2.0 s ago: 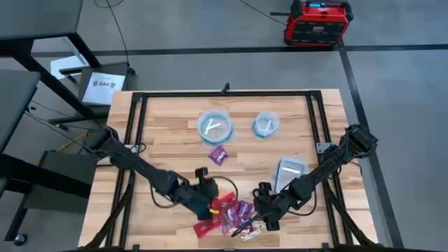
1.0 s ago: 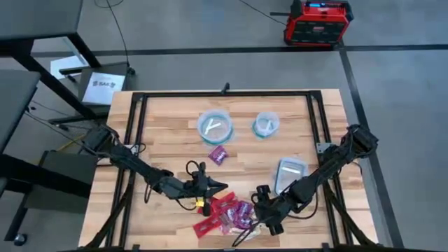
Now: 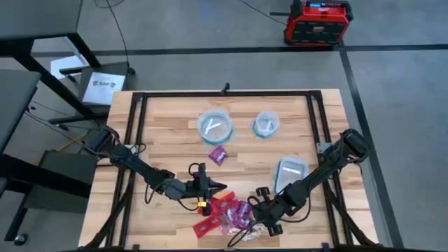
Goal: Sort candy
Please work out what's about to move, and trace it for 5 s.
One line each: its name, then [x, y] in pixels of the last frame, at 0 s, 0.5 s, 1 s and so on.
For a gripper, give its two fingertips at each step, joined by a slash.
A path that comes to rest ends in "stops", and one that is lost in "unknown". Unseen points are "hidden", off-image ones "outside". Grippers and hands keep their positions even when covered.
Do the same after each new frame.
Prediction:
pastel candy roll: [255, 223] hidden hidden hidden hidden [288, 184] stops
pastel candy roll: [260, 227] [260, 227] [260, 227] [260, 227] [260, 227] [260, 227] hidden hidden hidden hidden [288, 191]
right gripper: [254, 223]/[253, 220] [277, 196]/[276, 193] [280, 193]/[278, 188] [282, 190]/[280, 183] [284, 187]/[281, 178] [266, 223]/[262, 215] [261, 229]/[259, 224] [275, 206]/[273, 202] [277, 202]/[275, 198] [266, 220]/[264, 215] [255, 239]/[253, 232]

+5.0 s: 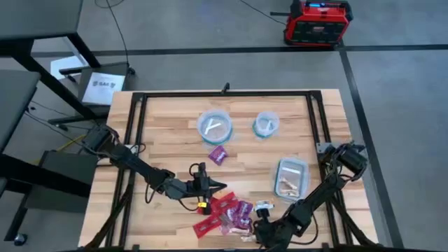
purple candy packet: [243, 223] [243, 223] [243, 223] [243, 222] [242, 222] [241, 222] [241, 222] [244, 224] [248, 225] [253, 223] [253, 223]
pastel candy roll: [251, 238] hidden hidden hidden hidden hidden [293, 182] [293, 182] [293, 182] [293, 182] hidden
right gripper: [255, 239]/[253, 232] [267, 220]/[265, 215] [279, 202]/[278, 198] [285, 191]/[284, 187] [269, 207]/[268, 202] [253, 223]/[251, 216] [244, 233]/[242, 226] [248, 231]/[246, 226] [255, 224]/[254, 221] [274, 200]/[274, 197] [283, 192]/[283, 188]

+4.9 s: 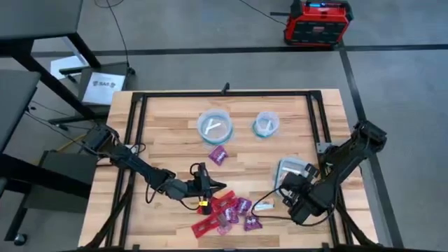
left gripper: [227, 185]/[227, 184] [227, 185]/[227, 184] [227, 185]/[227, 184] [227, 185]/[227, 184] [227, 185]/[227, 184] [227, 188]/[227, 187] [230, 186]/[230, 185] [232, 181]/[232, 179] [235, 170]/[235, 168] [228, 169]/[229, 162] [224, 168]/[224, 159]
right gripper: [283, 192]/[282, 188] [286, 195]/[284, 186] [276, 198]/[280, 186] [270, 199]/[275, 187] [270, 199]/[274, 187] [270, 199]/[274, 187] [270, 198]/[274, 186] [270, 197]/[274, 184] [270, 194]/[275, 183] [263, 197]/[269, 186] [261, 198]/[265, 187]

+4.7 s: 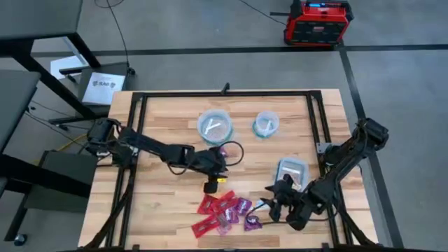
purple candy packet: [218, 155] hidden hidden hidden hidden hidden [216, 128] stops
red candy packet: [223, 201] [223, 201] [223, 201] [223, 201] [223, 201] [223, 201] [223, 201] [223, 201] [225, 201] [230, 199] [230, 189]
left gripper: [225, 170]/[225, 160] [223, 167]/[224, 158] [222, 163]/[222, 155] [221, 158]/[221, 151] [219, 144]/[219, 138] [216, 131]/[216, 125] [214, 183]/[216, 174] [218, 219]/[222, 209] [226, 221]/[232, 211] [229, 217]/[233, 211] [224, 215]/[227, 210]

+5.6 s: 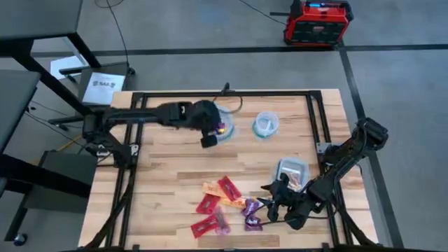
purple candy packet: [251, 208] [251, 208] [249, 208] [239, 195] [224, 160] [216, 124] stops
left gripper: [218, 130]/[217, 125] [217, 135]/[217, 124] [214, 155]/[215, 143] [204, 169]/[205, 157] [188, 165]/[188, 153] [183, 163]/[183, 152] stops
right gripper: [258, 199]/[261, 187] [254, 201]/[257, 189] [249, 208]/[250, 198] [240, 197]/[240, 191] [225, 162]/[225, 157] [218, 127]/[218, 121] [224, 135]/[226, 123] [241, 195]/[241, 184] [253, 229]/[250, 221] [242, 212]/[241, 207] [221, 165]/[221, 159]

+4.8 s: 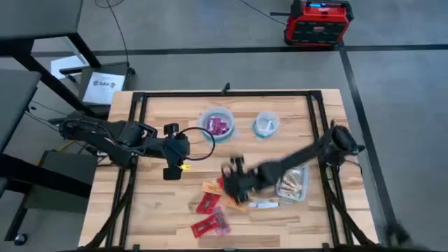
red candy packet: [228, 186] [228, 186] [228, 186] [228, 186] [227, 186] [225, 185] [231, 164] [238, 142] [248, 137] [248, 138] [246, 139]
right gripper: [225, 189]/[225, 184] [214, 128]/[214, 122] [225, 130]/[225, 118] [227, 170]/[226, 159] [227, 193]/[225, 184] [224, 188]/[223, 183] [230, 166]/[230, 161] [236, 143]/[237, 139] [249, 137]/[251, 132] [253, 140]/[255, 130] [247, 143]/[248, 133]

